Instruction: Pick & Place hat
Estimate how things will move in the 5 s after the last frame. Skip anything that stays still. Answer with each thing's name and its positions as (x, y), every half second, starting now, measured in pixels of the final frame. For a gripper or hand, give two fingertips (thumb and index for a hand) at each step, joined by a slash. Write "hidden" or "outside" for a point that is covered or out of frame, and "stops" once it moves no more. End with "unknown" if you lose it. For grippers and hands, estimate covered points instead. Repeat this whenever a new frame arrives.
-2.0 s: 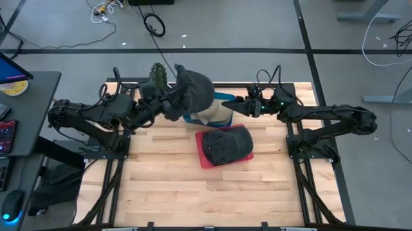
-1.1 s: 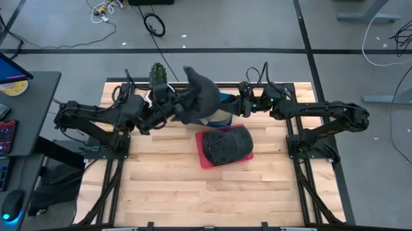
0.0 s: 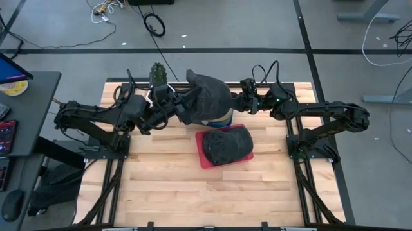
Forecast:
dark grey baseball cap: (209, 97) (212, 96) (236, 120) (233, 126) (230, 132) (228, 138) (228, 142) (227, 147) stops
robot's left gripper: (200, 87)/(200, 88) (194, 88)/(197, 93) (187, 84)/(191, 90) (200, 95)/(205, 101) (210, 106)/(214, 112) (211, 109)/(215, 115) (211, 109)/(215, 115) stops
robot's right gripper: (219, 101)/(219, 101) (225, 98)/(225, 98) (248, 116)/(248, 116) (254, 126)/(254, 126) (241, 132)/(241, 132) (237, 132)/(237, 132) (236, 139)/(236, 139) (239, 143)/(239, 143) (241, 145)/(241, 145) (239, 143)/(241, 143) (241, 142)/(247, 142)

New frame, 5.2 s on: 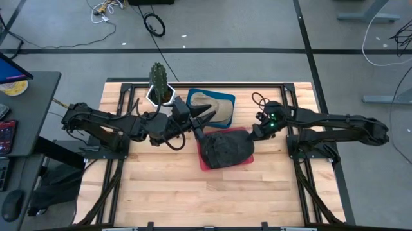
robot's left gripper: (211, 106)/(215, 112) (213, 114)/(217, 120) (216, 114)/(219, 120) (221, 118)/(221, 121) (221, 121)/(221, 121) (196, 118)/(196, 118) (167, 112)/(167, 112) (155, 119)/(155, 119) (151, 120)/(151, 120) (148, 121)/(148, 121) (156, 128)/(156, 128)
robot's right gripper: (246, 140)/(251, 140) (260, 137)/(262, 138) (280, 125)/(280, 124) (287, 124)/(287, 123) stops

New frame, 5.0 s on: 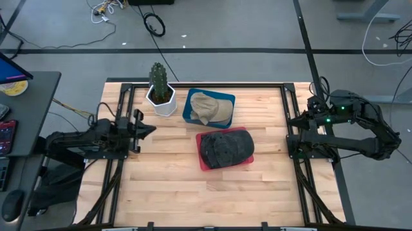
robot's right gripper: (286, 124)/(286, 123) (286, 124)/(286, 123) (289, 125)/(289, 125) (291, 118)/(291, 118) (278, 131)/(278, 131) (277, 141)/(277, 141) (267, 142)/(267, 142) (261, 141)/(261, 141) (257, 137)/(257, 137) stops

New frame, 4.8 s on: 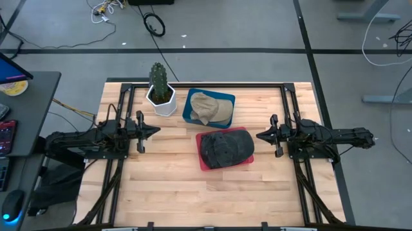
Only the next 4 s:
human hand: outside outside outside outside (0, 198)/(9, 188) (1, 206)/(11, 194) stops

